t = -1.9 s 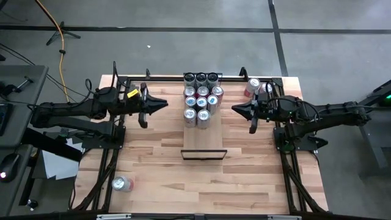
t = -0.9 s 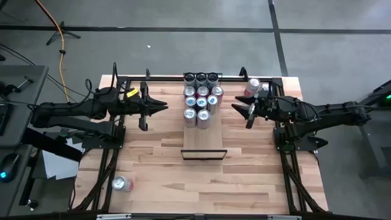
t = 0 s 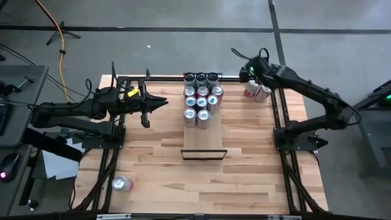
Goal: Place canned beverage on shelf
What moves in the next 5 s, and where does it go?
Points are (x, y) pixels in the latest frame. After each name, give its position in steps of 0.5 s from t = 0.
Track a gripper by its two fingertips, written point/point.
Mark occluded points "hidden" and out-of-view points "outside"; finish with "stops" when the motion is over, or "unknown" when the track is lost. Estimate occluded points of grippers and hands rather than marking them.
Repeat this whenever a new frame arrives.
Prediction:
silver and red beverage can: (252, 87) (252, 87) (252, 87) (250, 89) (244, 93) (234, 106) (216, 135) stops
robot's left gripper: (167, 99)/(167, 99) (167, 97)/(167, 97) (166, 96)/(166, 96) (166, 96)/(166, 96) (165, 92)/(165, 92) stops
robot's right gripper: (246, 74)/(261, 74) (247, 79)/(262, 79) (245, 84)/(259, 83) (245, 87)/(258, 86) (244, 85)/(253, 82) (234, 116)/(239, 106) (215, 137)/(219, 126) (214, 140)/(217, 130) (212, 142)/(217, 128) (220, 133)/(223, 119) (238, 134)/(238, 132)

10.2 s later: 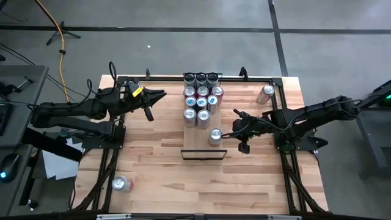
silver and red beverage can: (215, 137) (215, 137) (215, 137) (214, 137) (211, 137) (209, 136) (207, 135) (205, 134) (204, 134) (199, 134) (196, 134)
robot's right gripper: (230, 136)/(230, 136) (230, 136)/(230, 136) (228, 142)/(228, 142) (223, 140)/(223, 140) (217, 141)/(217, 141) (219, 139)/(219, 139) (214, 136)/(214, 136) (213, 138)/(213, 138) (216, 134)/(216, 134) (207, 135)/(207, 135) (203, 133)/(203, 133)

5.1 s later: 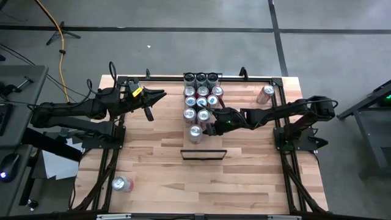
silver beverage can: (265, 94) (265, 94) (265, 94) (265, 94) (265, 94) (265, 94) (265, 94) (265, 94) (265, 94) (256, 100) (250, 103)
robot's right gripper: (203, 133)/(203, 133) (202, 133)/(202, 133) (199, 133)/(199, 133) (211, 122)/(211, 122) (233, 99)/(233, 99) (241, 87)/(249, 82) (260, 80)/(273, 82) (261, 88)/(274, 91) (260, 93)/(272, 95) (256, 94)/(267, 94) (243, 108)/(252, 106)

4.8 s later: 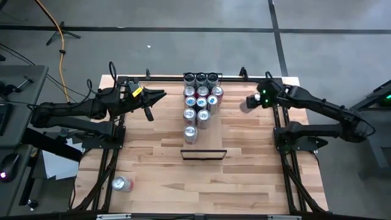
silver beverage can: (250, 103) hidden hidden hidden hidden (218, 121) stops
robot's right gripper: (248, 102)/(258, 101) (234, 109)/(243, 105) (219, 125)/(228, 118) (215, 124)/(224, 118) (211, 126)/(222, 117) (218, 129)/(219, 115) (219, 128)/(216, 113) (217, 130)/(214, 116) (217, 123)/(218, 112) stops

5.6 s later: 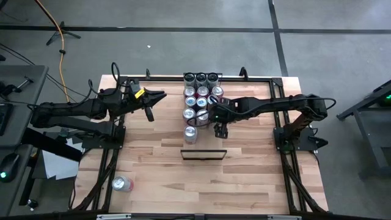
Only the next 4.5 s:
robot's left gripper: (165, 92)/(165, 92) (165, 92)/(165, 92) (164, 90)/(164, 90) (164, 91)/(164, 91) (166, 96)/(166, 96) (166, 96)/(166, 96) (171, 91)/(173, 96) (166, 98)/(169, 109) (125, 150)/(134, 158) (109, 180)/(121, 186)
robot's right gripper: (214, 127)/(216, 115) (214, 128)/(217, 113) (215, 125)/(217, 109) (218, 119)/(219, 102) (227, 116)/(232, 102) (225, 114)/(230, 100) (222, 115)/(228, 101) (222, 112)/(228, 99) (222, 105)/(231, 93) (221, 105)/(231, 94)

